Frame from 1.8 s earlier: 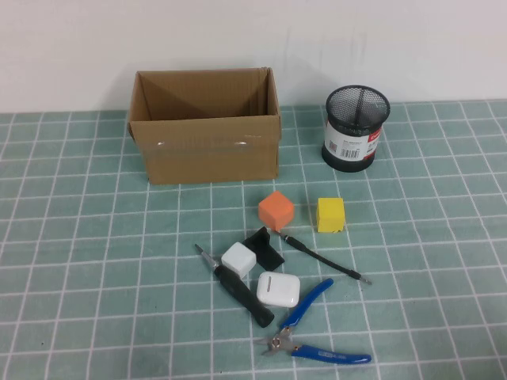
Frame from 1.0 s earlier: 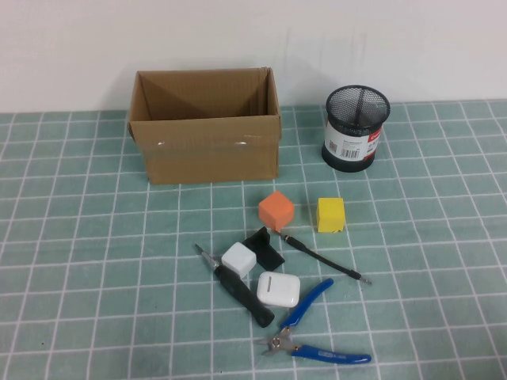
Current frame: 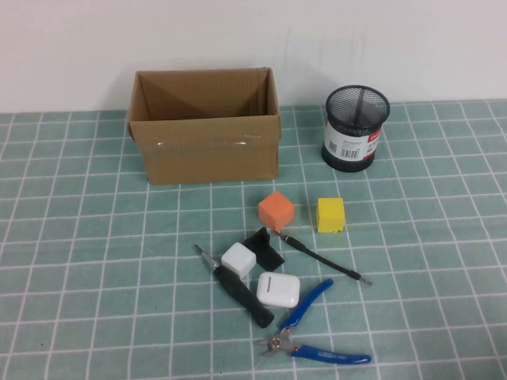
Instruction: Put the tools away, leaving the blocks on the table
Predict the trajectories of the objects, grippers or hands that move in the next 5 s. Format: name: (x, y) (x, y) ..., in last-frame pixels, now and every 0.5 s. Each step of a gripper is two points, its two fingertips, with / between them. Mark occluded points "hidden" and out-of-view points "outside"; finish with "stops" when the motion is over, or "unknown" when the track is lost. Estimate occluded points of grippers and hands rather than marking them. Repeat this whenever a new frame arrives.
black-handled screwdriver: (240, 291) (240, 291) (240, 291) (240, 291) (240, 291) (240, 291) (237, 287) (233, 282) (245, 252) (281, 186) (343, 101)
white block: (238, 260) (238, 260) (238, 260) hidden hidden hidden hidden hidden (264, 249) hidden (261, 251)
black plastic clip: (264, 249) (264, 249) (264, 249) (264, 249) (264, 249) (264, 249) (271, 246) (280, 242) (285, 239) stops
robot's left gripper: outside outside (68, 320)/(68, 320) (215, 315)/(215, 315) (269, 303)/(290, 312) (232, 280)/(264, 281) (236, 289)/(267, 289) (248, 287)/(263, 288) (233, 252)/(247, 258) (263, 191)/(277, 202) (381, 109)/(395, 119)

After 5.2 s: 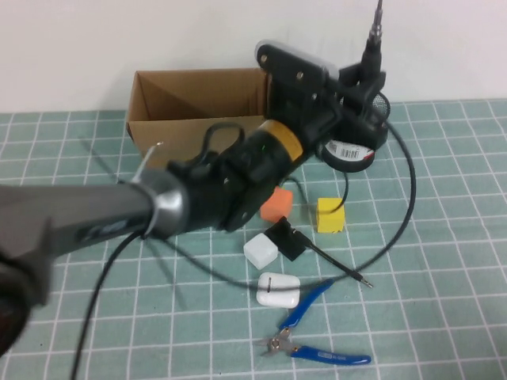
black-handled screwdriver: (370, 65) (368, 63) (355, 73) (354, 85) (353, 97) (354, 110) (366, 125) (369, 122) stops
robot's left gripper: (400, 62)/(415, 70) (401, 55)/(415, 61) (384, 67)/(397, 72) (379, 55)/(393, 59) (382, 57)/(395, 60) (370, 71)/(398, 77) (366, 37)/(393, 46) (283, 151)/(283, 152) (133, 237)/(133, 237) (89, 262)/(90, 262) (1, 260)/(2, 260)

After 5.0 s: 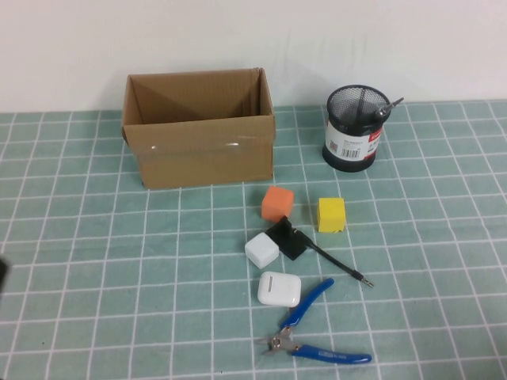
robot's left gripper: (1, 260)/(2, 260) outside outside stops
robot's right gripper: outside outside outside outside outside outside outside (431, 278)/(432, 278) (338, 353)/(340, 324) (312, 358)/(314, 330) (310, 368)/(311, 343)

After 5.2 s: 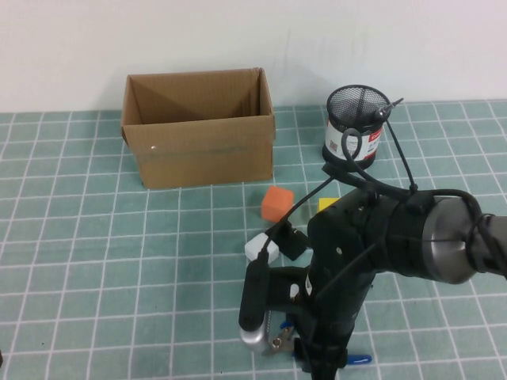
blue-handled pliers: (311, 333) (301, 288) (250, 115) (203, 41) (197, 62) hidden hidden hidden hidden hidden hidden
robot's right gripper: (309, 367)/(311, 345) (302, 306)/(302, 306) (234, 75)/(234, 75) (190, 13)/(190, 12) (186, 42)/(186, 41) (186, 60)/(192, 37) (249, 41)/(255, 32) (327, 175)/(329, 174) (297, 226)/(299, 224) (299, 221)/(301, 219) (300, 221)/(309, 213)

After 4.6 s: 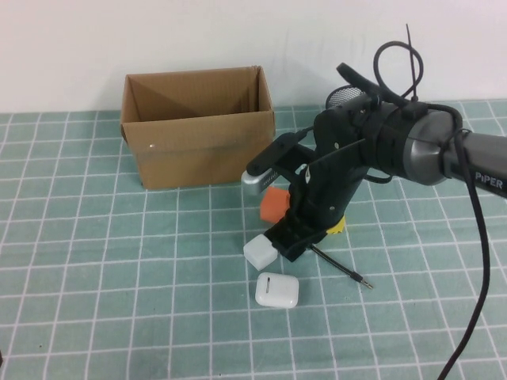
thin black precision screwdriver: (328, 256) (328, 256) (330, 255) (331, 255) (336, 239) (360, 150) (368, 62) (358, 87) (363, 106) stops
robot's right gripper: (298, 226)/(303, 222) (302, 221)/(311, 213) (305, 220)/(314, 212) (300, 223)/(310, 216) (306, 198)/(306, 197) (372, 47)/(373, 47) outside (372, 12)/(376, 12) (359, 9)/(386, 5) (436, 45)/(436, 44) (486, 95)/(486, 95)

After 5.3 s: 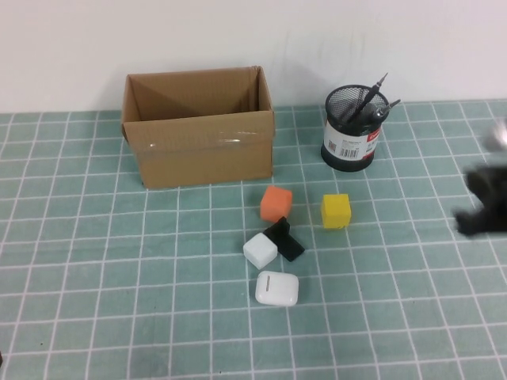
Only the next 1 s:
robot's right gripper: (497, 167)/(497, 167) outside outside

